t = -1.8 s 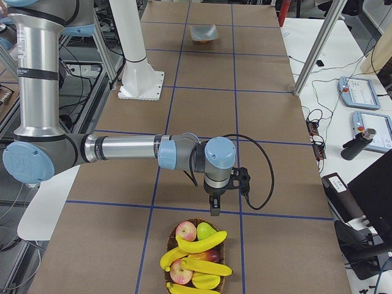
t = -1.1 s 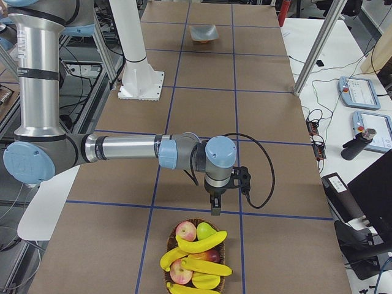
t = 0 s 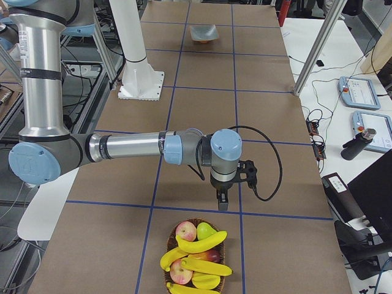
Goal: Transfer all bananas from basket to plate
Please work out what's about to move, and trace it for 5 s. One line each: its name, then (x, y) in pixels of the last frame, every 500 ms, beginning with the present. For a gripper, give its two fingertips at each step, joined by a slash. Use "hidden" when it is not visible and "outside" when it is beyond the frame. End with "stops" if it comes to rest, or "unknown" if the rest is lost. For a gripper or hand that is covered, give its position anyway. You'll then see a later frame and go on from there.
robot's right gripper: (219, 184)/(221, 207) (214, 195)/(217, 217) (217, 212)/(220, 236) (212, 224)/(215, 248) (206, 233)/(209, 259) (201, 235)/(203, 261) (196, 243)/(198, 269) (191, 247)/(193, 273) (188, 252)/(190, 275) (186, 255)/(188, 275) (185, 258)/(187, 277)

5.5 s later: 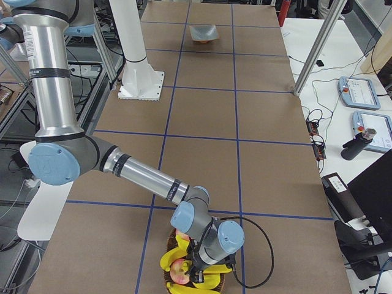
yellow banana: (207, 268) (215, 273) (238, 233) (263, 188) (275, 148) (258, 120) (242, 93) (229, 70) (225, 65) (222, 59) (219, 54)
robot's left gripper: outside outside outside outside outside outside (240, 5)/(239, 9) (238, 19)/(239, 20) (232, 32)/(233, 31) (230, 41)/(230, 39) (228, 45)/(227, 43)
robot's right gripper: (186, 262)/(187, 272) (193, 266)/(195, 277) (215, 262)/(217, 273) (256, 202)/(259, 211) (255, 147)/(258, 153) (242, 114)/(243, 119) (226, 87)/(227, 92) (213, 66)/(214, 72) (207, 54)/(207, 60) (206, 54)/(206, 60) (202, 53)/(203, 58)

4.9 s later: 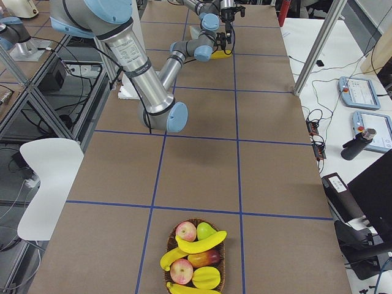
yellow banana: (219, 55) (218, 54) (217, 54) (217, 53) (216, 53) (216, 53) (216, 53) (216, 54) (217, 55) (218, 52) (219, 45)
robot's left gripper: (229, 45)/(228, 42) (225, 50)/(223, 48) (223, 52)/(221, 49) (221, 54)/(219, 52) (218, 57)/(216, 55) (217, 57)/(216, 56) (215, 57)/(215, 56) (215, 58)/(215, 57) (216, 60)/(216, 59) (219, 60)/(219, 60) (223, 47)/(224, 47)
robot's right gripper: (202, 53)/(203, 58) (200, 51)/(201, 56) (200, 51)/(201, 57) (200, 51)/(201, 57) (200, 51)/(201, 57) (200, 52)/(201, 57) (201, 51)/(201, 59) (201, 45)/(202, 59) (202, 41)/(202, 56) (210, 44)/(210, 59) (227, 59)/(225, 75)

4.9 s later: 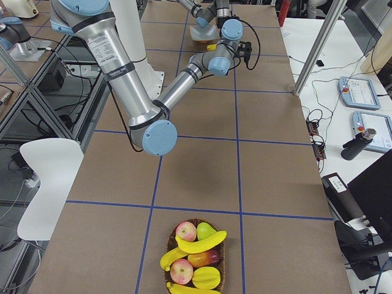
yellow banana: (219, 47) (214, 32) (210, 28) (208, 31) (205, 34) stops
robot's left gripper: (223, 50)/(223, 50) (219, 32)/(220, 32) (209, 26)/(208, 26) (206, 25)/(206, 26) (206, 22)/(205, 24) (210, 18)/(210, 19) (218, 13)/(217, 15) (222, 12)/(221, 15) stops
robot's right gripper: (225, 56)/(224, 72) (234, 82)/(233, 97) (236, 94)/(235, 110) (238, 99)/(238, 114) (242, 106)/(243, 122) (246, 135)/(251, 151) (244, 181)/(252, 199) (233, 215)/(243, 237) (213, 230)/(220, 253) (221, 228)/(224, 251) (223, 228)/(225, 251)

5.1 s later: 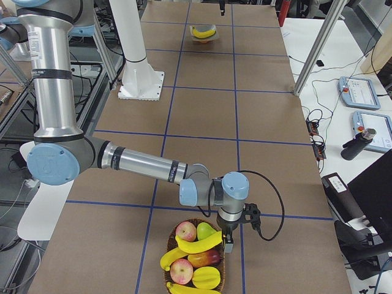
yellow banana: (202, 244) (202, 244) (201, 244) (200, 244) (199, 245) (200, 245) (200, 246) (205, 239) (224, 209) (243, 179) (239, 129)
robot's left gripper: (223, 13)/(222, 16) (223, 13)/(222, 16) (224, 13)/(223, 16) (224, 13)/(223, 16) (224, 13)/(223, 16) (224, 13)/(223, 16) (223, 13)/(222, 16) (223, 14)/(222, 16) (223, 14)/(222, 16) (225, 14)/(224, 17) (233, 16)/(234, 17)
robot's right gripper: (223, 228)/(225, 250) (220, 227)/(223, 248) (216, 229)/(219, 250) (215, 228)/(219, 248) (213, 231)/(216, 249) (213, 233)/(216, 249) (217, 236)/(218, 245) (221, 239)/(222, 247) (234, 224)/(236, 232) (260, 173)/(263, 180) (255, 119)/(256, 125)

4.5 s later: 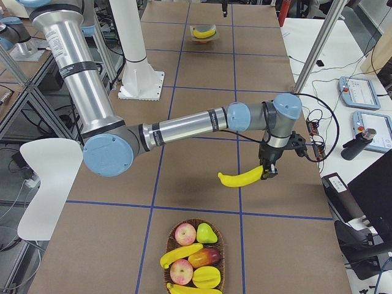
yellow banana: (243, 178) (239, 128) (231, 97) (223, 72) (217, 64) (215, 61) (214, 58) (213, 57) (212, 56) (211, 55) (209, 51)
robot's left gripper: (225, 14)/(225, 17) (233, 16)/(234, 17) (235, 24)/(237, 24) (232, 36)/(237, 34) (224, 43)/(229, 40) (217, 48)/(220, 45) (209, 54)/(209, 51) (205, 57)/(205, 54) (203, 59)/(203, 57) stops
robot's right gripper: (260, 171)/(263, 178) (255, 118)/(255, 124) (243, 92)/(241, 97) (234, 71)/(232, 76) (228, 63)/(225, 68) (225, 60)/(223, 65) (223, 56)/(221, 62) (222, 55)/(220, 60) (221, 54)/(219, 60) (222, 53)/(218, 61) (223, 47)/(218, 61)

